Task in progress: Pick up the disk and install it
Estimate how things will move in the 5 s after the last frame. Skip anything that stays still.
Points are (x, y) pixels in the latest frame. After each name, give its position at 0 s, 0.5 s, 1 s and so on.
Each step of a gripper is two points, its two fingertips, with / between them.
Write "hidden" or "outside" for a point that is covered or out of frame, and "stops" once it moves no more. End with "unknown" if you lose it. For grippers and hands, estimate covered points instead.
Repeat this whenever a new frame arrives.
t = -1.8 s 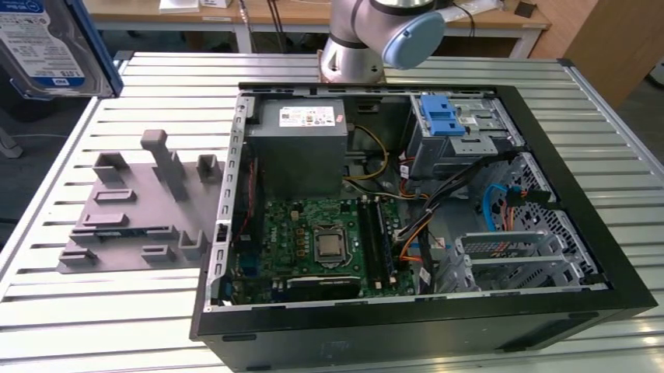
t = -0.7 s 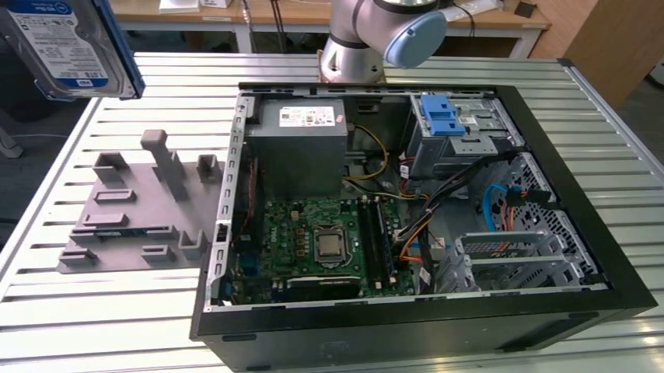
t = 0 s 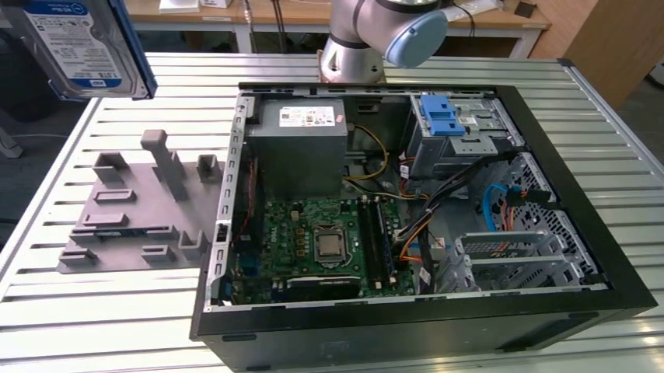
hard disk in blue caddy: (80, 33) (85, 34) (89, 38) (90, 45) (93, 50) (99, 51) (107, 52) (116, 52) (124, 52) (134, 52) (146, 52)
gripper: outside/(24, 10) outside/(31, 10) (46, 1)/(34, 15) (45, 7)/(32, 21) (47, 12)/(34, 26) (56, 12)/(43, 27) (65, 12)/(53, 27) (74, 12)/(63, 27) (83, 13)/(73, 27) (94, 13)/(83, 27) (108, 13)/(99, 27)

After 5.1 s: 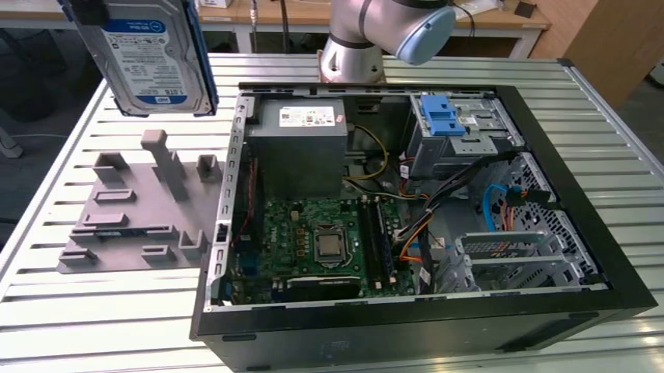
hard disk in blue caddy: (148, 52) (158, 52) (168, 52) (178, 52) (186, 52) (195, 52) (204, 52) (213, 53) (224, 53) (237, 55) (249, 58)
gripper: (111, 13)/(102, 27) (122, 13)/(114, 27) (133, 13)/(125, 27) (143, 14)/(136, 28) (152, 14)/(144, 28) (159, 14)/(152, 28) (166, 14)/(160, 28) (179, 15)/(173, 29) (193, 16)/(188, 30) (206, 18)/(202, 32) (217, 21)/(213, 36)

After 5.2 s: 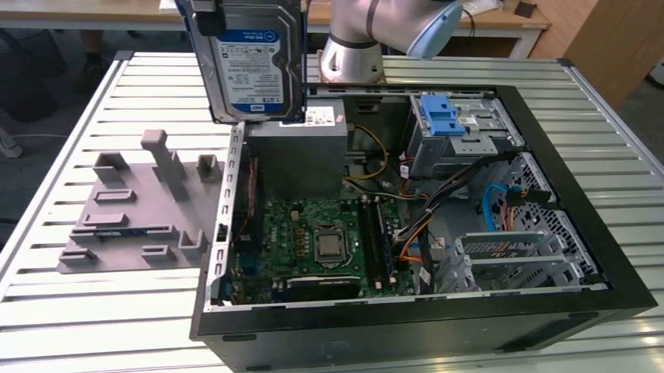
hard disk in blue caddy: (253, 59) (264, 62) (275, 65) (286, 67) (294, 69) (301, 70) (308, 72) (312, 74) (316, 75) (320, 77) (327, 77)
gripper: (222, 22)/(218, 37) (233, 25)/(229, 40) (244, 27)/(241, 42) (255, 30)/(253, 45) (265, 32)/(264, 47) (274, 33)/(273, 49) (276, 35)/(276, 50) (280, 37)/(279, 53) (285, 39)/(285, 55) (289, 40)/(289, 56) (296, 40)/(296, 56)

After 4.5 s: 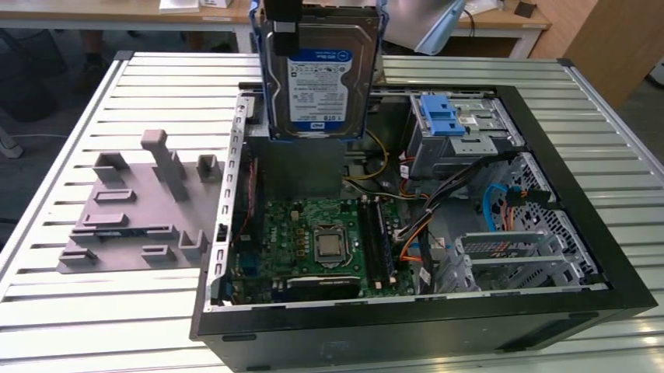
hard disk in blue caddy: (320, 77) (327, 77) (334, 77) (340, 78) (343, 80) (346, 83) (349, 87) (352, 94) (354, 101) (357, 109) (360, 116)
gripper: (289, 40)/(289, 56) (296, 40)/(296, 56) (305, 41)/(305, 57) (311, 43)/(312, 58) (314, 44)/(315, 59) (316, 47)/(317, 63) (319, 51)/(320, 68) (322, 57)/(323, 74) (323, 65)/(325, 83) (326, 74)/(328, 93) (328, 83)/(330, 103)

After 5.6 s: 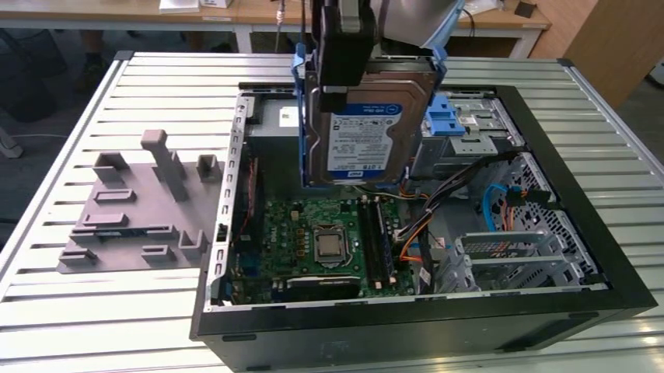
hard disk in blue caddy: (364, 125) (367, 133) (369, 140) (372, 148) (383, 155) (394, 161) (405, 166) (417, 172) (429, 178) (442, 182) (452, 183)
gripper: (331, 89)/(333, 110) (333, 93)/(335, 115) (335, 102)/(337, 124) (336, 112)/(339, 136) (343, 119)/(346, 143) (363, 119)/(367, 143) (376, 122)/(381, 147) (379, 133)/(384, 159) (392, 142)/(398, 169) (409, 145)/(416, 171) (420, 145)/(427, 172)

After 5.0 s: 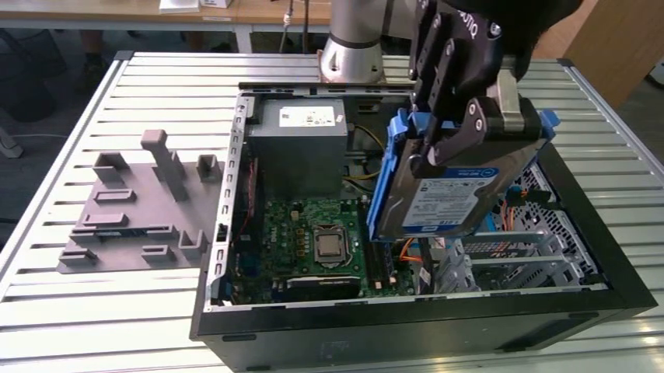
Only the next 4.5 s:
hard disk in blue caddy: (452, 183) (459, 184) (467, 185) (474, 188) (481, 193) (491, 195) (501, 197) (510, 197) (519, 197) (528, 197)
gripper: (420, 145)/(427, 172) (427, 147)/(435, 173) (434, 148)/(443, 174) (443, 151)/(451, 177) (450, 157)/(459, 184) (459, 159)/(469, 186) (471, 160)/(481, 187) (482, 160)/(493, 187) (492, 160)/(504, 187) (502, 160)/(514, 187)

